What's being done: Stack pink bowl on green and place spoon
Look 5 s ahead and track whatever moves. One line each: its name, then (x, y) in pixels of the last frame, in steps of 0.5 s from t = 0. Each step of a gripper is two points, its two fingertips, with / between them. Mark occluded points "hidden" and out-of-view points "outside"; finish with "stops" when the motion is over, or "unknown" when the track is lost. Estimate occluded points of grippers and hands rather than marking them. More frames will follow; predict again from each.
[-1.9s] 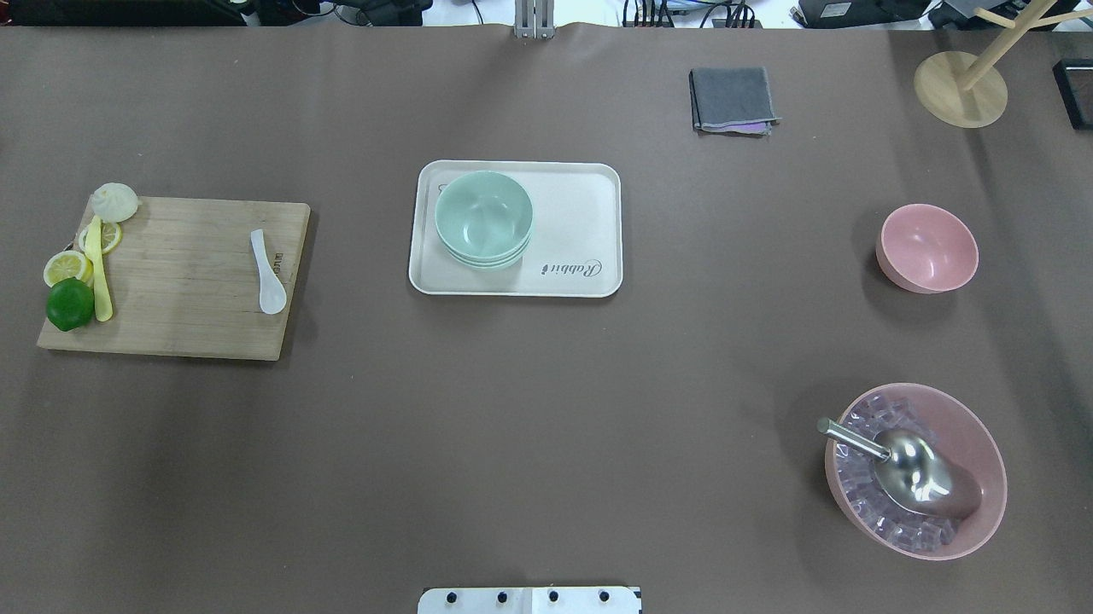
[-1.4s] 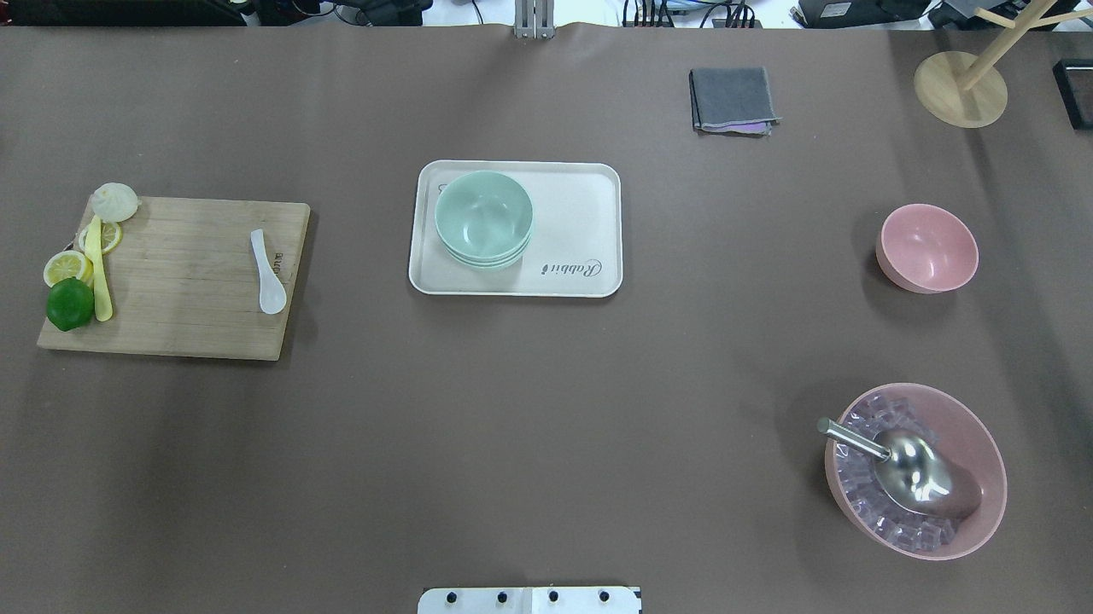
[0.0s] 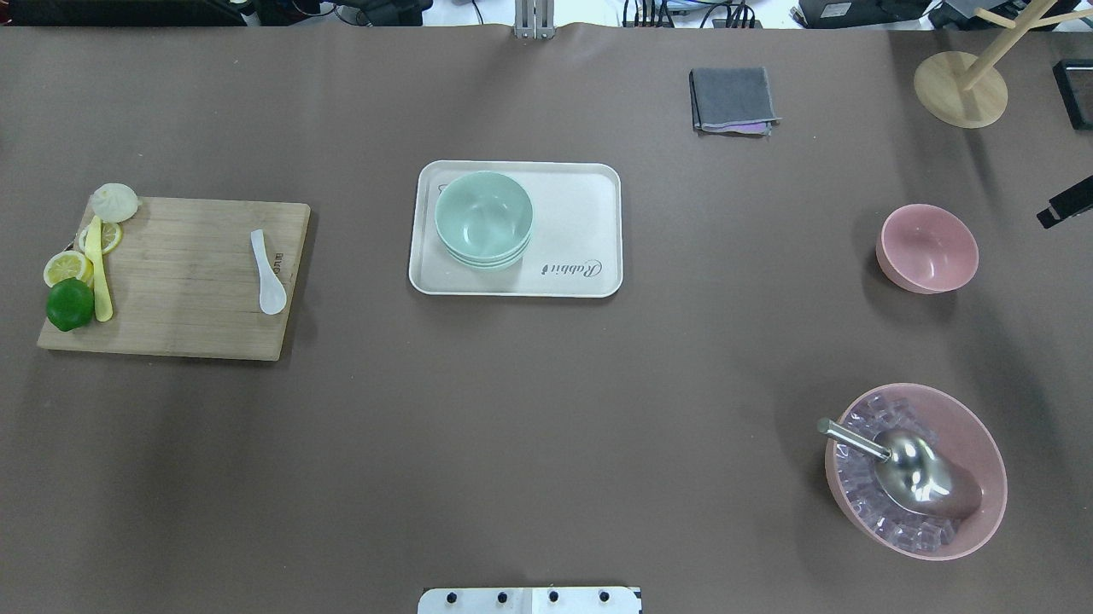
small pink bowl: (927, 249) (927, 249) (927, 249) (927, 249) (927, 249) (927, 249) (927, 249) (912, 247) (856, 202) (738, 139) (628, 137)
robot's left gripper: outside outside outside outside outside outside outside outside outside/(23, 192) (103, 204)/(163, 196) (206, 238)/(259, 226)
robot's right gripper: (1046, 221)/outside (986, 236)/(1037, 213) (972, 250)/(1023, 230) (959, 240)/(1012, 224) (954, 238)/(1010, 230) (933, 250)/(985, 240) (928, 250)/(980, 240) (934, 255)/(970, 248) (895, 205)/(898, 205) (785, 140)/(788, 141) (643, 167)/(646, 168)

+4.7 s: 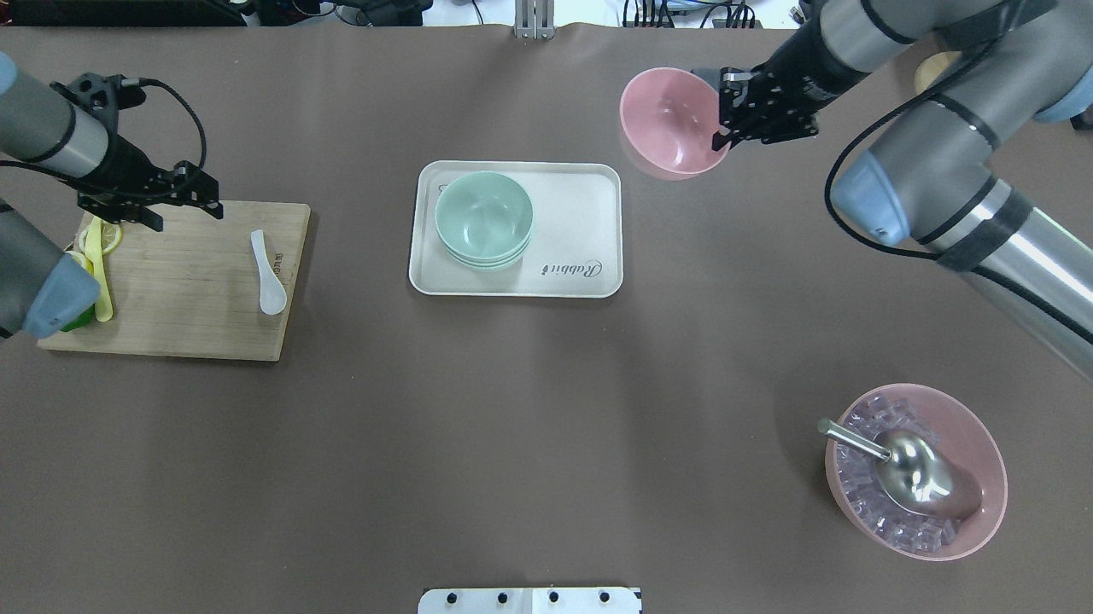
small pink bowl: (673, 123) (588, 150) (503, 176) (478, 176) (478, 171) (483, 202) stops
white ceramic spoon: (268, 275) (273, 276) (278, 278) (268, 287) (273, 291) (288, 247) (321, 197) (449, 177) (465, 206) stops
robot's left gripper: (159, 223)/(217, 213) (228, 241)/(278, 228) (255, 256)/(291, 246) (262, 262)/(272, 259) (265, 266)/(275, 263) (274, 219)/(284, 216) (340, 157)/(350, 152) (438, 157)/(448, 152) (437, 167)/(477, 146) (254, 163)/(311, 149) (10, 171)/(66, 186)
robot's right gripper: (717, 146)/(720, 147) (590, 186)/(593, 187) (542, 204)/(545, 206) (529, 202)/(532, 203) (527, 197)/(530, 199) (522, 206)/(530, 210) (514, 194)/(557, 213) (618, 167)/(680, 193) (660, 160)/(721, 186) (754, 148)/(815, 167) (932, 175)/(991, 173)

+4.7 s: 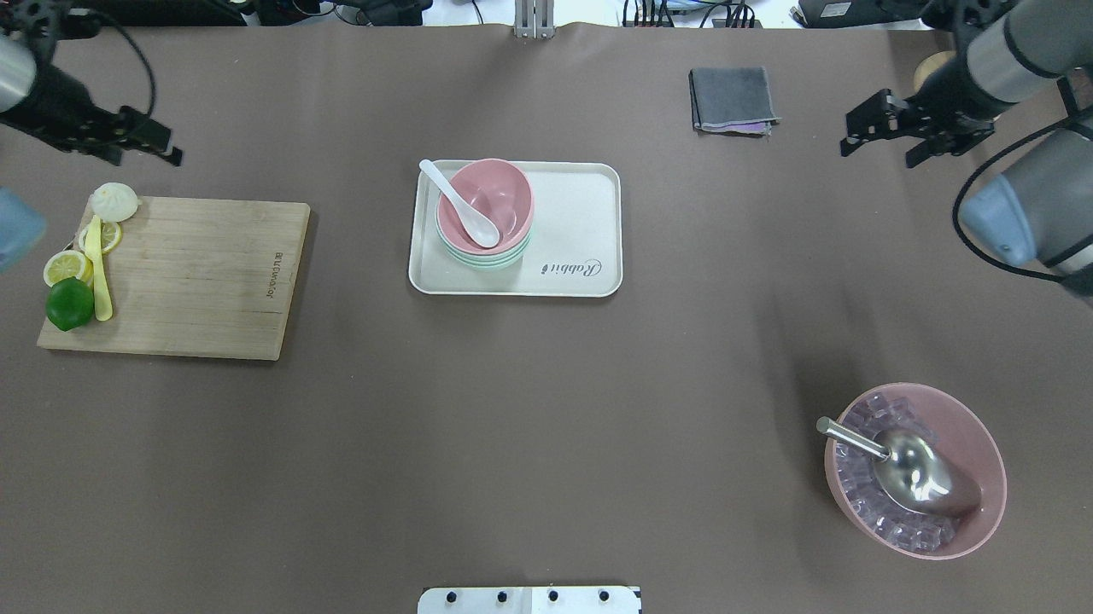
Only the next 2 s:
robot's left gripper: (130, 160)/(186, 161) outside outside outside outside
robot's right gripper: (840, 153)/(900, 163) (1004, 189)/(1062, 179) (1079, 197)/outside outside outside

